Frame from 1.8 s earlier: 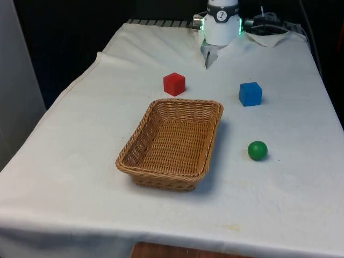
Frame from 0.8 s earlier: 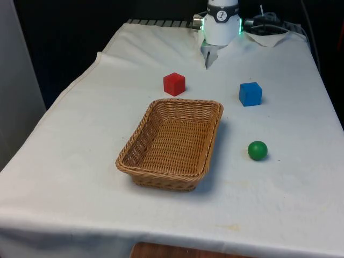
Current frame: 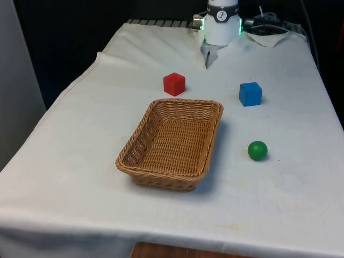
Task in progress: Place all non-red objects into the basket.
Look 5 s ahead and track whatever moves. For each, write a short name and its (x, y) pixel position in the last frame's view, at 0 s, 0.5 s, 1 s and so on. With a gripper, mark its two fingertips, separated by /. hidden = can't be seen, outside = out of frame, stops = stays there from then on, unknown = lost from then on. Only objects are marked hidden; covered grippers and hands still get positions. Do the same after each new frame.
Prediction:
black two-finger gripper: outside outside outside (248, 33)/(283, 28) (250, 49)/(284, 45) (243, 67)/(275, 61) (237, 80)/(267, 73) (235, 90)/(264, 84) (233, 97)/(261, 91) (233, 99)/(257, 93) (233, 101)/(254, 94)

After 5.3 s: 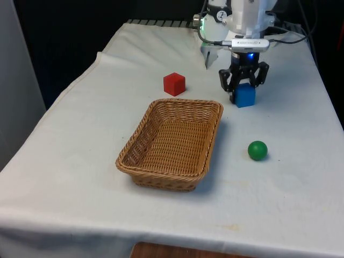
blue cube: (245, 95) (245, 90) (248, 77) (251, 65) (251, 57) (239, 64) (222, 74) (204, 86) (190, 97) (189, 110) (189, 123)
black two-finger gripper: (233, 102)/(253, 95) (234, 97)/(253, 91) (237, 84)/(257, 77) (239, 72)/(260, 65) (238, 65)/(261, 58) (226, 71)/(249, 65) (209, 82)/(232, 76) (191, 94)/(214, 88) (178, 104)/(202, 99) (177, 118)/(200, 113) (167, 119)/(200, 115)

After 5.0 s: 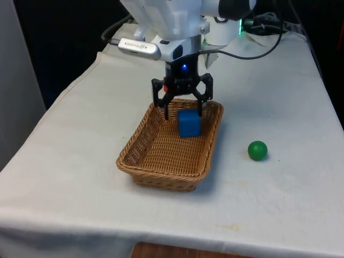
black two-finger gripper: (167, 119)/(200, 115) (164, 112)/(201, 108) (166, 106)/(206, 101) (189, 101)/(229, 95) (207, 100)/(248, 93) (222, 102)/(264, 95) (234, 108)/(277, 102) (243, 120)/(286, 115) (248, 129)/(291, 125) (245, 138)/(287, 135) (238, 146)/(280, 144)

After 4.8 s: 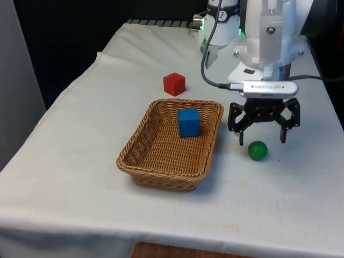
green ball: (257, 150) (257, 150) (257, 150) (256, 150) (255, 140) (244, 128) (228, 119) (210, 118) (194, 118) (181, 133) (178, 144)
black two-finger gripper: (241, 145)/(283, 142) (234, 148)/(275, 146) (236, 150)/(277, 148) (242, 152)/(270, 151) (243, 144)/(266, 143) (233, 132)/(256, 131) (216, 123)/(240, 122) (198, 121)/(222, 121) (183, 122)/(206, 121) (171, 136)/(193, 136) (162, 142)/(190, 142)

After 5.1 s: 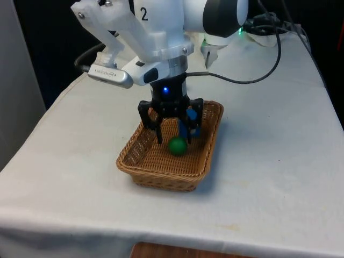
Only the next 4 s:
green ball: (177, 146) (183, 145) (193, 145) stops
black two-finger gripper: (160, 142)/(190, 142) (155, 136)/(194, 137) (161, 112)/(203, 111) (174, 92)/(217, 88) (186, 77)/(229, 71) (197, 63)/(241, 55) (209, 56)/(250, 45) (214, 51)/(254, 40) (204, 52)/(245, 45)

